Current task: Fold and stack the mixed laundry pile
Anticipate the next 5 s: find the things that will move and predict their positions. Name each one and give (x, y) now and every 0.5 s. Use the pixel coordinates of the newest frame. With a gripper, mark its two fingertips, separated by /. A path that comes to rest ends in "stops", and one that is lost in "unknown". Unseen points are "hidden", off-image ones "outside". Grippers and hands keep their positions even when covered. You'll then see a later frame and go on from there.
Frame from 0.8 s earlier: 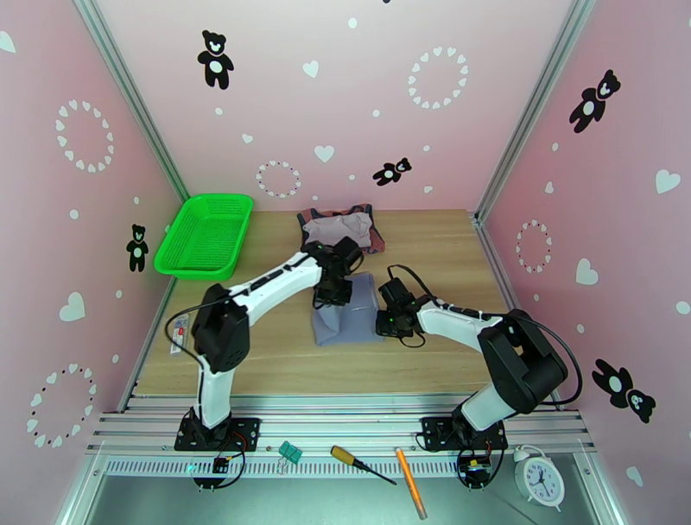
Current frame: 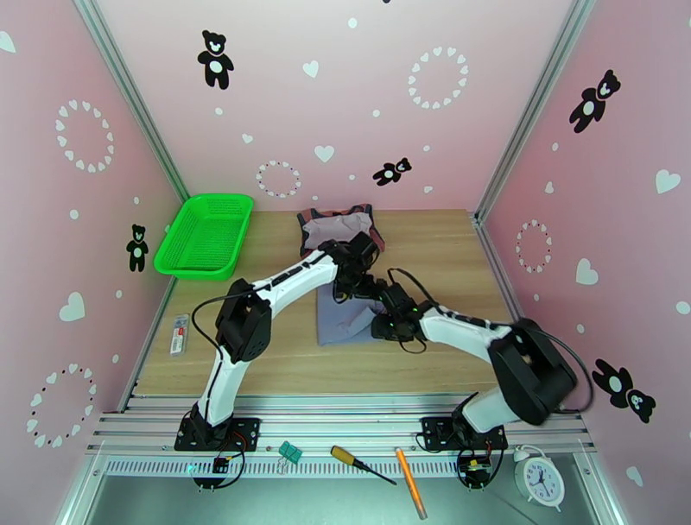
blue-gray cloth: (350, 310) (350, 309) (350, 309) (350, 309) (350, 303) (355, 297) (360, 307) (360, 307) (361, 289) (350, 248) (341, 223)
left gripper: (374, 296)/(377, 294) (345, 260)/(374, 260) (321, 268)/(348, 269) (317, 268)/(344, 269) (314, 270)/(341, 273) (311, 279)/(337, 283) (324, 288)/(347, 297) (338, 291)/(346, 295) (339, 280)/(344, 282) (329, 249)/(333, 250) (321, 231)/(326, 232)
right gripper: (375, 327)/(376, 323) (384, 346)/(410, 348) (355, 335)/(381, 338) (343, 333)/(364, 339) (352, 325)/(355, 322) (370, 310)/(372, 307) (380, 312)/(383, 310) (380, 312)/(383, 310) (382, 291)/(385, 289) (370, 249)/(374, 248) (360, 225)/(365, 224)

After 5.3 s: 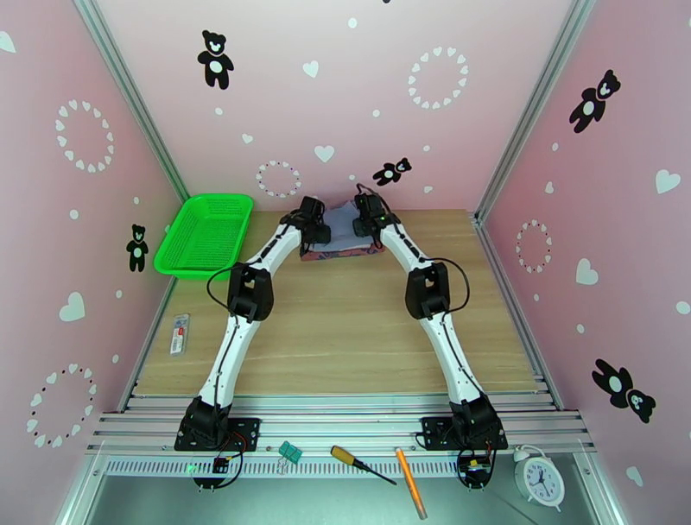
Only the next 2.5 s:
left gripper: (321, 237)/(325, 238) (294, 221)/(320, 221) (236, 282)/(272, 282) (210, 299)/(251, 296) (213, 290)/(253, 285) (214, 282)/(252, 277)
right gripper: (358, 230)/(363, 229) (383, 221)/(409, 221) (420, 284)/(454, 284) (430, 296)/(468, 298) (421, 289)/(459, 291) (420, 287)/(458, 289)

